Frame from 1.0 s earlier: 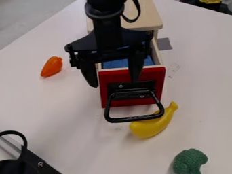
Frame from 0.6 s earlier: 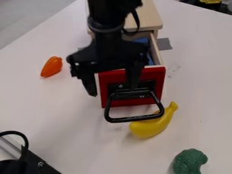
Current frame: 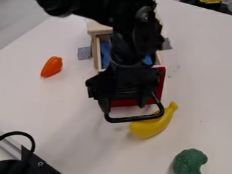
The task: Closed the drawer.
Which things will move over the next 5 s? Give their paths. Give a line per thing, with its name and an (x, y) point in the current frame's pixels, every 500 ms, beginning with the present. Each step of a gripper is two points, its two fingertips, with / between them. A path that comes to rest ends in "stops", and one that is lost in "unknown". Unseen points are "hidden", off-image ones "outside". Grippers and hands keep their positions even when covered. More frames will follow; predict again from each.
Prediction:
wooden drawer with red front and black handle: (130, 74) (130, 74) (130, 74) (129, 72) (128, 69) (127, 66) (126, 62) (126, 56) (126, 50) (125, 45) (125, 45)
black robot gripper: (107, 112)/(141, 107) (109, 110)/(142, 104) (107, 106)/(138, 98) (107, 103)/(138, 94) (104, 99)/(135, 90) (100, 95)/(130, 86) (98, 89)/(127, 80) (97, 83)/(125, 74) (96, 77)/(123, 68) (97, 73)/(122, 64) (97, 72)/(124, 63)

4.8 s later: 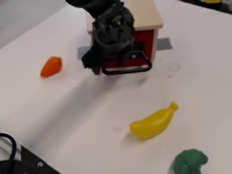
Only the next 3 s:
black robot gripper: (97, 74)/(122, 65) (98, 69)/(127, 60) (99, 71)/(132, 65) (99, 77)/(133, 74) stops

